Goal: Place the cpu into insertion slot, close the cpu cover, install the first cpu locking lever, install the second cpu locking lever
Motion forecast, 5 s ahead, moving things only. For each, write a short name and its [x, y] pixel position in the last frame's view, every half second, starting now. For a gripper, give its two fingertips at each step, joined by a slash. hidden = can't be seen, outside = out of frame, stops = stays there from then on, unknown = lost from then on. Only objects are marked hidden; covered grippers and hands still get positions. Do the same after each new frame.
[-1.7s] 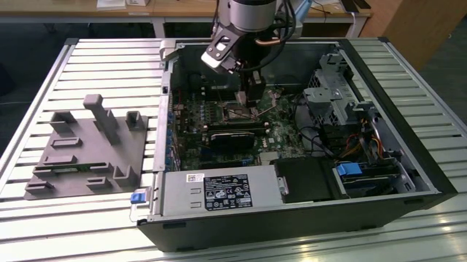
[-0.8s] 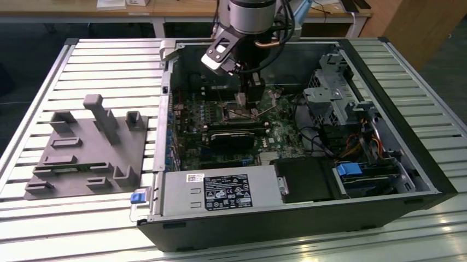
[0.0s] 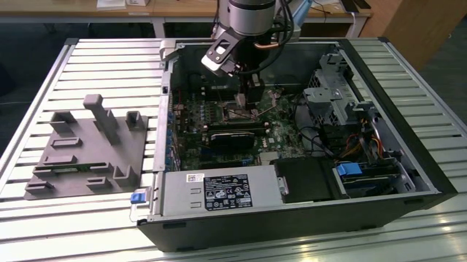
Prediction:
gripper: [249, 114]/[245, 100] [248, 113]/[244, 100] [247, 113]/[243, 100] [247, 111]/[242, 98] [246, 111]/[242, 98] [245, 113]/[241, 100] [245, 113]/[241, 101] [244, 114]/[241, 101] [243, 115]/[240, 102] [241, 117]/[238, 104] [241, 118]/[238, 106]

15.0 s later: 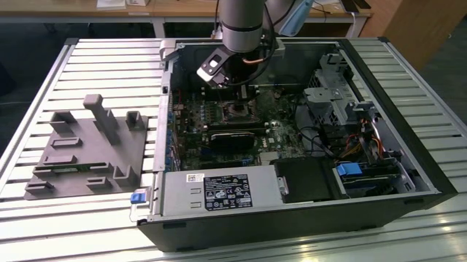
gripper: [239, 113]/[239, 113] [239, 113]/[239, 112] [239, 112]/[239, 112] [239, 110]/[239, 110] [239, 109]/[239, 108] [240, 105]/[240, 105] [240, 100]/[240, 100] [240, 99]/[240, 99] [241, 100]/[241, 100] [243, 100]/[243, 100] [248, 100]/[248, 99]

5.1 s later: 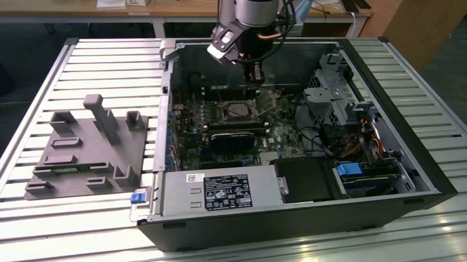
gripper: [249, 100]/[249, 99] [253, 99]/[253, 99] [256, 99]/[256, 99] [258, 100]/[258, 99] [260, 100]/[260, 99] [262, 100]/[262, 100] [265, 100]/[265, 99] [268, 99]/[268, 99] [270, 99]/[270, 99] stops

